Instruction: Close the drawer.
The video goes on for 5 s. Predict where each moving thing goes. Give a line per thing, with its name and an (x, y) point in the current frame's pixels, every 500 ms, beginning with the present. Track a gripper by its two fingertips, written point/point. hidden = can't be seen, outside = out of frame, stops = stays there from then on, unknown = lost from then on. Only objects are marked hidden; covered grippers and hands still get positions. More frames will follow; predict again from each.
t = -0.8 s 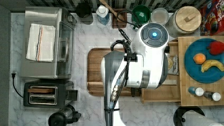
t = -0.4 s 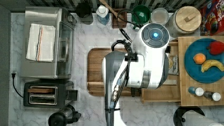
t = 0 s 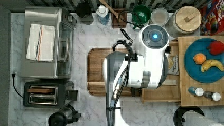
wooden drawer with black handle: (163, 72) (163, 72) (163, 72) (163, 72) (163, 72) (165, 72) (170, 72) (178, 72) (191, 71) (199, 71) (200, 71)
gripper: (139, 58)/(135, 54) (140, 68)/(129, 58) (130, 73)/(121, 66) (118, 68)/(115, 66) (122, 67)/(119, 66) (129, 77)/(127, 77) (133, 78)/(131, 78) (144, 78)/(142, 78) (158, 77)/(156, 77) (165, 75)/(163, 75) (165, 73)/(163, 73)

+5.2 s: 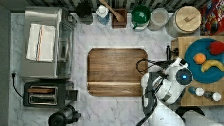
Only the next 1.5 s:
gripper: (165, 71)/(162, 72) (165, 66)/(158, 67) stops

